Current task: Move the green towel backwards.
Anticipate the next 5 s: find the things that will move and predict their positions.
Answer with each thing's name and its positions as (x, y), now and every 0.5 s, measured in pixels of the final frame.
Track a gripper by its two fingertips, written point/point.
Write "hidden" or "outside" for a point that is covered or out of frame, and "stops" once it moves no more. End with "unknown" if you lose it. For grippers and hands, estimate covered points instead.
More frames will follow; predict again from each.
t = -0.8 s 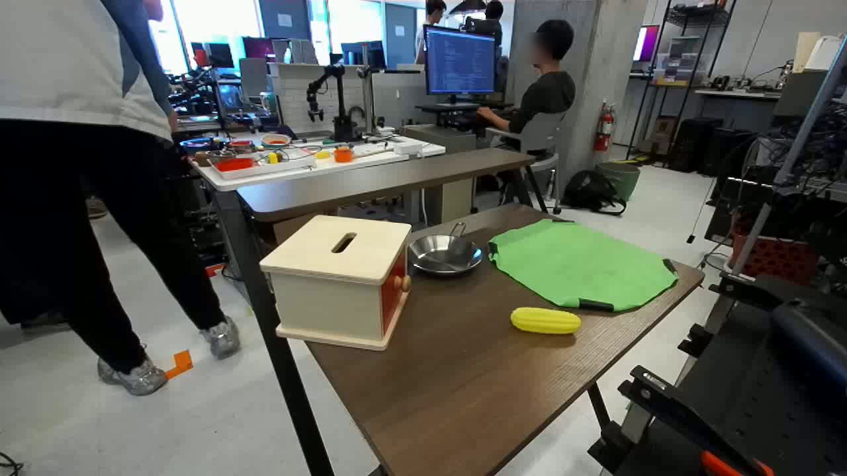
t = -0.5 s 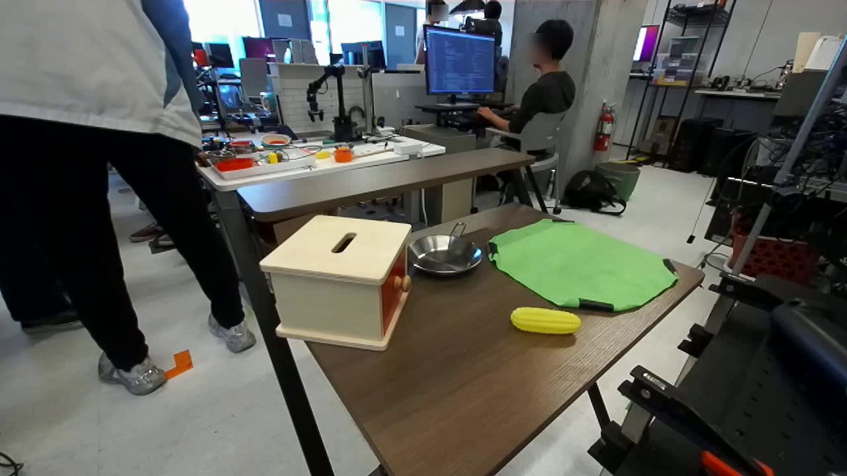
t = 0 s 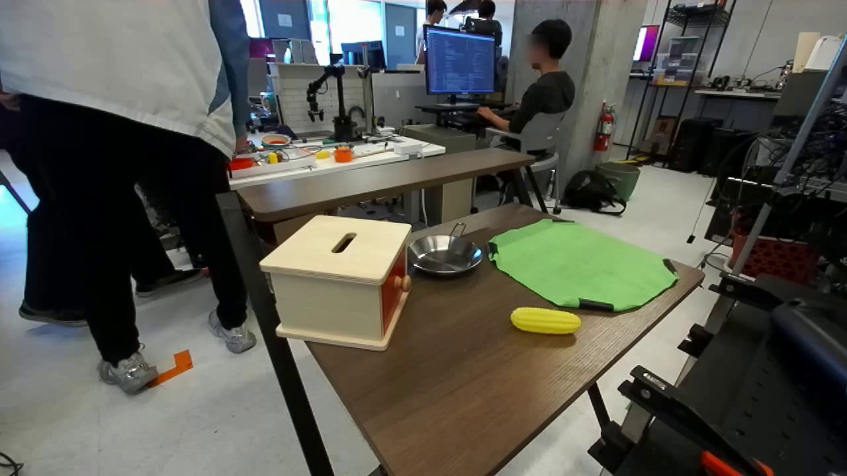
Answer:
green towel: (582, 266) (582, 266) (582, 266) (582, 266) (582, 266) (582, 266) (578, 261) (570, 255) (554, 245) (540, 237) (536, 235)
black robot gripper: outside outside (664, 61)/(683, 52) (633, 180)/(652, 171) (610, 250)/(633, 241) (602, 277)/(630, 266) (592, 275)/(622, 264) (580, 266)/(610, 256) (561, 254)/(589, 245) (543, 243)/(570, 235) (546, 232)/(565, 225)

